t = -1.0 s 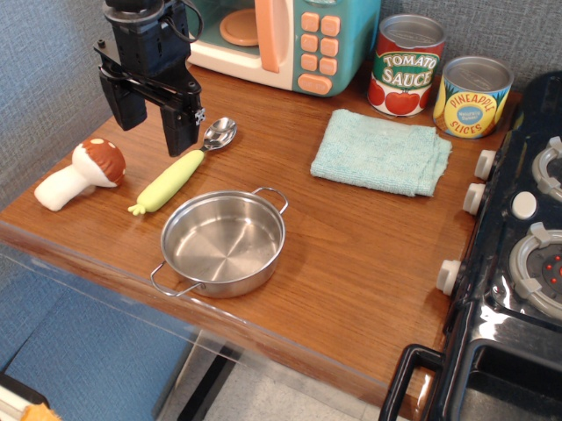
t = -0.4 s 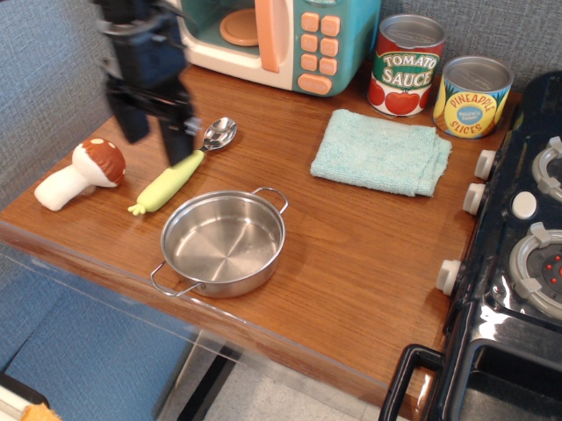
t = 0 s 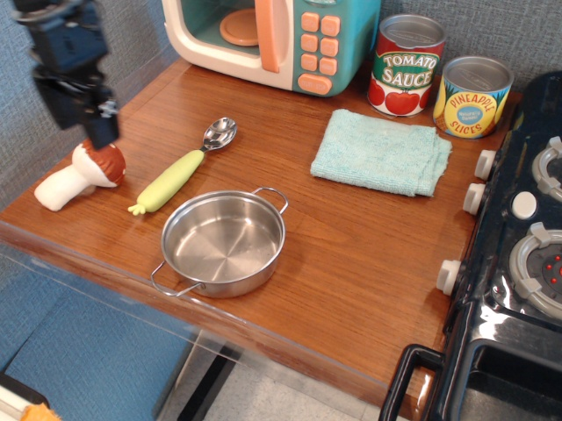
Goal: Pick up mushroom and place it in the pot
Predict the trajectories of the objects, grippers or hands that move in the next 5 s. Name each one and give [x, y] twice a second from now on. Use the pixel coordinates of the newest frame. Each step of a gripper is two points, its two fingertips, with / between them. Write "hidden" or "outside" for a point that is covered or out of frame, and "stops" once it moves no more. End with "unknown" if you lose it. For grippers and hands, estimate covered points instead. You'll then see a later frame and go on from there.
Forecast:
plush mushroom with brown cap: [83, 174] [89, 175] [94, 176] [105, 149] [173, 132] [196, 187] [219, 241] [224, 249] stops
black robot gripper: [71, 123]/[104, 143] [78, 144]/[110, 163] [84, 165]/[115, 183] [94, 138]/[123, 151] [163, 120]/[191, 134] [184, 169]/[218, 192] [204, 218]/[244, 250] [172, 180]/[226, 212] [160, 163]/[219, 194] stops

